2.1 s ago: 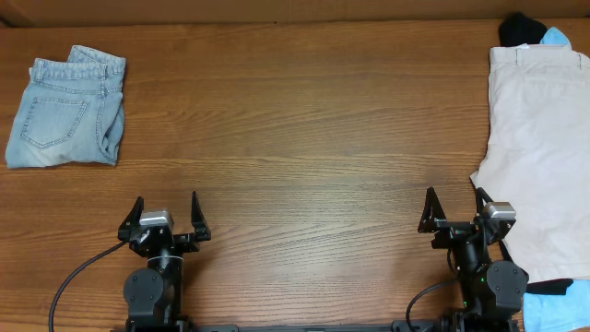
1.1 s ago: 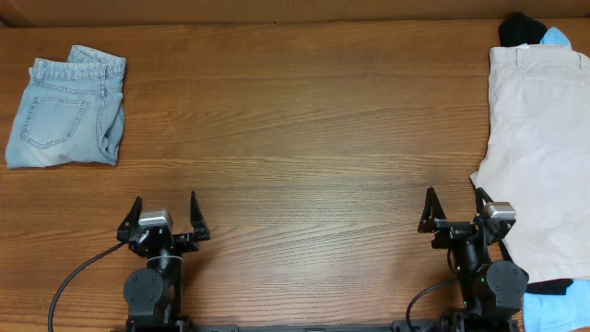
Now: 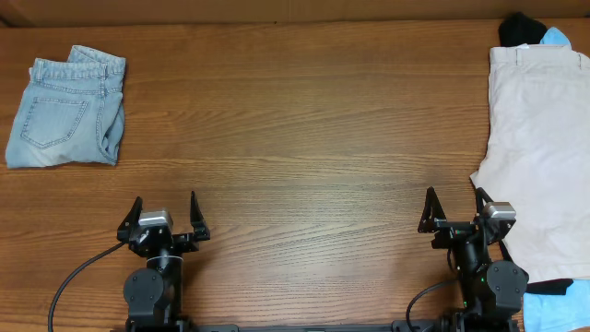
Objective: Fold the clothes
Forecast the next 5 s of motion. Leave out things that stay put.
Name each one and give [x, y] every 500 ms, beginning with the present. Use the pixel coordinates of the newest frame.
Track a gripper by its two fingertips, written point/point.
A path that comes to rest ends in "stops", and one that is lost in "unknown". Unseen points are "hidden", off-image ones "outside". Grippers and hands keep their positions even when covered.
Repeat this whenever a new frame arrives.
beige shorts: [544, 160] [544, 160] [544, 160] [544, 160] [544, 160] [544, 160] [544, 160] [543, 158] [505, 135] [373, 158] [305, 182]
robot's left gripper: [141, 199]/[192, 193] [150, 194]/[201, 193] [136, 191]/[193, 191] [129, 141]/[185, 138] [152, 139]/[202, 137] [157, 139]/[206, 137] [163, 147]/[210, 144] [162, 140]/[208, 137] [111, 111]/[164, 102] [50, 125]/[105, 109] [183, 100]/[227, 115]
robot's right gripper: [430, 188]/[477, 189] [432, 186]/[480, 187] [454, 171]/[508, 175] [466, 95]/[522, 104] [536, 73]/[585, 94] outside outside outside [458, 60]/[458, 60] [234, 158]/[255, 143] [374, 76]/[412, 88]

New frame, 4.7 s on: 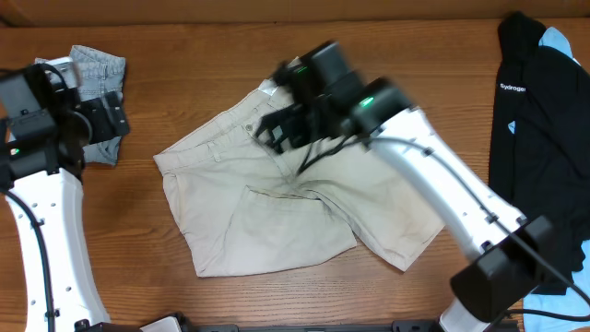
beige shorts: [302, 182] [306, 182] [306, 180] [230, 145] [223, 149] [224, 150] [228, 150] [232, 150] [313, 160] stops
robot's left gripper: [64, 119]/[118, 107] [239, 125]/[273, 147] [253, 139]/[286, 160] [181, 142]/[220, 136] [174, 109]/[217, 102] [110, 96]/[154, 78] [106, 99]/[150, 82] [103, 101]/[149, 85] [124, 102]/[167, 91] [174, 112]/[214, 106] [172, 113]/[212, 106]
robot's right gripper: [260, 137]/[292, 125] [402, 79]/[440, 94] [404, 82]/[441, 98] [395, 124]/[430, 140] [321, 139]/[352, 141] [235, 141]/[267, 134] [252, 161]/[272, 159] [283, 161]/[283, 161] [347, 149]/[380, 150] [310, 187]/[339, 179] [331, 198]/[342, 195]

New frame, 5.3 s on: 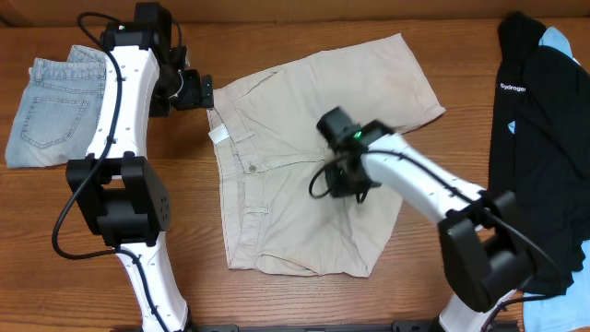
beige shorts: [315, 159] [319, 153] [330, 160] [335, 161] [335, 161] [313, 156] [301, 154] stops
robot's left gripper: [172, 112]/[212, 106] [172, 113]/[211, 107] [183, 117]/[222, 113] [232, 128]/[268, 131] [260, 175]/[293, 178] [214, 156]/[253, 162] [183, 130]/[233, 124] [190, 241]/[223, 208] [195, 257]/[209, 228] [193, 242]/[202, 226] [199, 231]/[200, 229]
robot's right gripper: [348, 189]/[348, 189] [438, 163]/[438, 163] [453, 220]/[456, 223] [452, 151]/[482, 178] [462, 118]/[499, 143] [430, 124]/[471, 143] [443, 141]/[486, 168] [427, 185]/[463, 217] [423, 191]/[459, 221] [419, 191]/[452, 219] [392, 228]/[421, 250]

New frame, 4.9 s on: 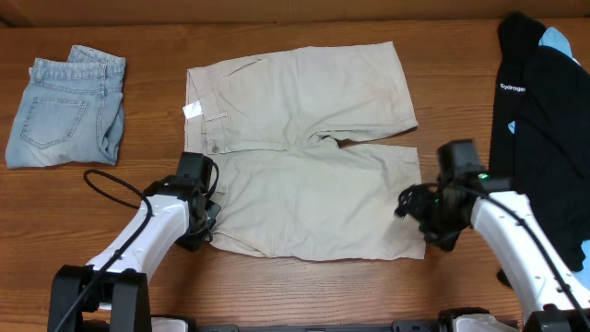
beige shorts: [301, 154] [301, 154] [302, 144] [302, 140] [305, 144] [303, 137] [287, 137] [282, 135] [281, 132] [279, 132] [277, 134]
robot's left gripper: [199, 231]/[200, 229] [199, 230]/[200, 229] [196, 225]/[197, 224] [184, 202]/[185, 200] [183, 194]/[184, 192] [188, 125]/[189, 124] [145, 150]/[164, 129] [138, 160]/[180, 138] [159, 175]/[198, 160] [176, 171]/[191, 166] [166, 181]/[194, 170]
robot's right gripper: [396, 218]/[425, 239] [395, 246]/[410, 259] [406, 246]/[406, 246] [455, 174]/[455, 174] [445, 125]/[445, 125] [415, 85]/[415, 86] [376, 78]/[394, 83] [389, 87]/[426, 98] [385, 99]/[422, 106] stops

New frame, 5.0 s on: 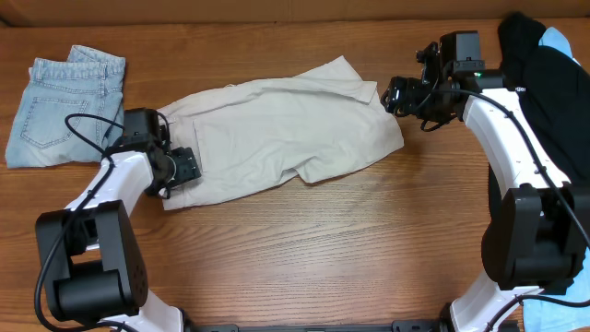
beige shorts: [277, 134] [270, 136] [267, 138] [264, 141] [262, 144] [275, 141] [294, 139] [313, 139] [322, 142] [321, 142] [292, 133]
robot's left gripper: [166, 181]/[194, 170] [155, 182]/[191, 173] [143, 189]/[181, 179] [160, 184]/[179, 178] [161, 182]/[163, 181] [177, 110]/[180, 111] [278, 105]/[280, 107] [326, 126]/[341, 134] [329, 123]/[362, 152] [350, 164]/[362, 203] [290, 157]/[303, 195]
robot's right gripper: [384, 101]/[419, 109] [383, 101]/[418, 109] [383, 103]/[418, 111] [384, 107]/[418, 115] [381, 100]/[381, 100] [343, 130]/[343, 130] [360, 113]/[360, 113] [413, 82]/[413, 82] [417, 83]/[417, 83] [443, 91]/[443, 92] [443, 93]/[444, 93]

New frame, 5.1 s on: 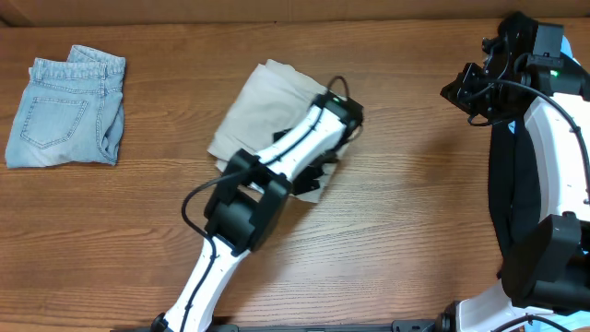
robot's left gripper: [276, 153]/[290, 191] [316, 121]/[341, 157] [309, 139]/[342, 156] [311, 141]/[336, 154] [315, 144]/[326, 150] [319, 145]/[325, 148] [319, 145]/[342, 158] [328, 147]/[334, 150] [315, 142]/[347, 166] [320, 147]/[345, 164] [313, 142]/[324, 147]

